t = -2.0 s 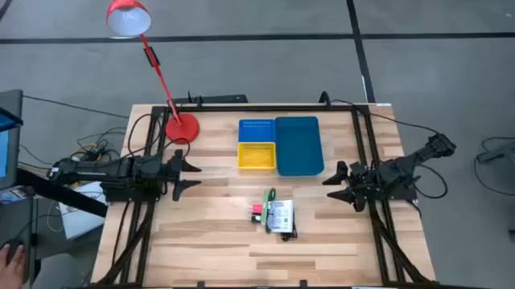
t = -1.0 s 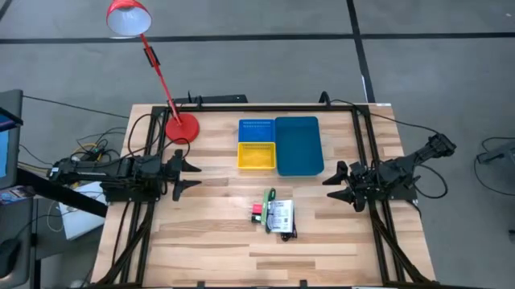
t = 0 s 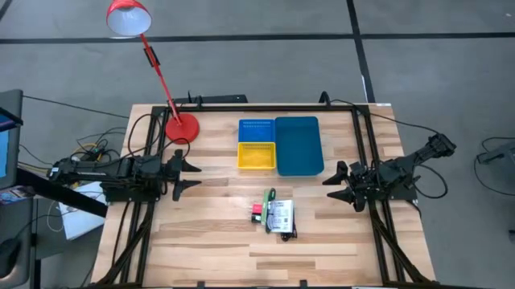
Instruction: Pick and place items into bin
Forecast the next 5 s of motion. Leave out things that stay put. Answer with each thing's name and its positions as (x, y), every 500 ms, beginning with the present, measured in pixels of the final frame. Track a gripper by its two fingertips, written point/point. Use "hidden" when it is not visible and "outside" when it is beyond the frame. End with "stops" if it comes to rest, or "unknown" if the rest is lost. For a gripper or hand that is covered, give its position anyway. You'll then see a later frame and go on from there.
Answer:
robot's right gripper: (327, 194)/(323, 184) (327, 194)/(323, 184) (327, 194)/(323, 184) (326, 191)/(322, 180) (328, 178)/(325, 168) (335, 159)/(333, 151) (334, 165)/(333, 153) (322, 175)/(322, 167) (312, 191)/(316, 186) (305, 197)/(309, 194) (296, 208)/(301, 205)

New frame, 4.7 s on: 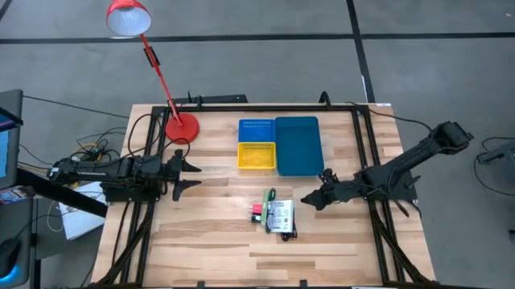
robot's right gripper: (301, 201)/(305, 198) (295, 209)/(300, 207) (290, 213)/(295, 210) (287, 210)/(293, 207) (288, 209)/(293, 206) (288, 208)/(294, 206) (288, 207)/(294, 204) (288, 207)/(293, 204) (286, 207)/(292, 204) (281, 209)/(287, 208) (282, 209)/(287, 208)

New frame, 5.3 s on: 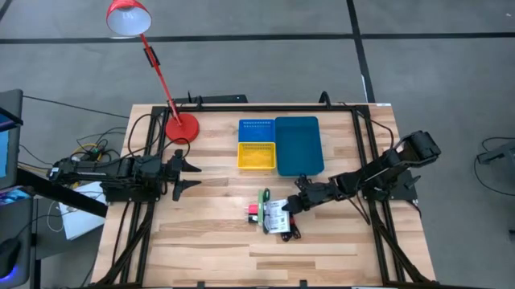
white labelled box: (277, 216) (279, 214) (280, 212) (283, 201) (282, 175) (281, 150) (290, 148) (299, 146) (296, 144) (294, 142) (291, 140)
robot's right gripper: (282, 209)/(284, 208) (282, 208)/(284, 208) (284, 206)/(285, 205) (288, 192)/(290, 192) (289, 168)/(289, 167) (288, 145)/(289, 144) (298, 139)/(300, 138) (299, 140)/(301, 138) (298, 138)/(301, 136) (293, 144)/(295, 142) (289, 159)/(290, 156)

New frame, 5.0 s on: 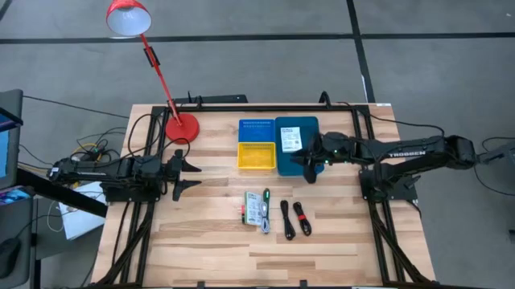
robot's left gripper: (202, 172)/(202, 182) (202, 172)/(202, 182) (203, 162)/(204, 173) (203, 159)/(204, 169) (211, 156)/(213, 168) (226, 158)/(227, 169) (237, 166)/(235, 175) (243, 180)/(238, 187) (244, 190)/(237, 194) (244, 197)/(237, 198) (249, 196)/(241, 196)

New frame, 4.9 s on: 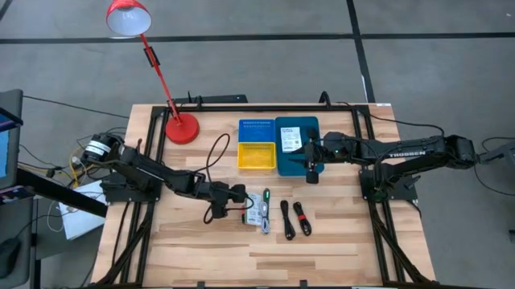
robot's left gripper: (248, 196)/(241, 196) (249, 197)/(242, 196) (250, 197)/(242, 197) (250, 197)/(243, 197) (251, 199)/(244, 198) (252, 200)/(244, 199) (252, 200)/(244, 199) (251, 199)/(246, 199) (250, 198)/(246, 198) (252, 196)/(251, 196) (254, 192)/(253, 193)

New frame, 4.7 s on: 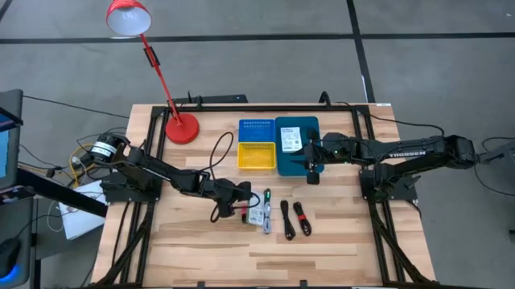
green and white box: (257, 209) (264, 197) (270, 185) (282, 168) (292, 157) (299, 151) (299, 144) (299, 144) (296, 144) stops
robot's left gripper: (252, 196)/(251, 196) (255, 189)/(254, 190) (262, 174)/(261, 174) (274, 157)/(273, 157) (282, 146)/(282, 146) (290, 138)/(289, 139) (290, 133)/(289, 134) (290, 132)/(289, 133) (291, 129)/(288, 132) (280, 116)/(277, 120) (259, 125)/(261, 134)
robot's right gripper: (289, 160)/(289, 156) (289, 160)/(289, 156) (287, 155)/(287, 151) (295, 148)/(295, 143) (295, 146)/(296, 141) (299, 143)/(300, 138) (300, 143)/(301, 138) (300, 143)/(301, 138) (300, 143)/(301, 138) (300, 146)/(301, 142) (304, 156)/(305, 151)

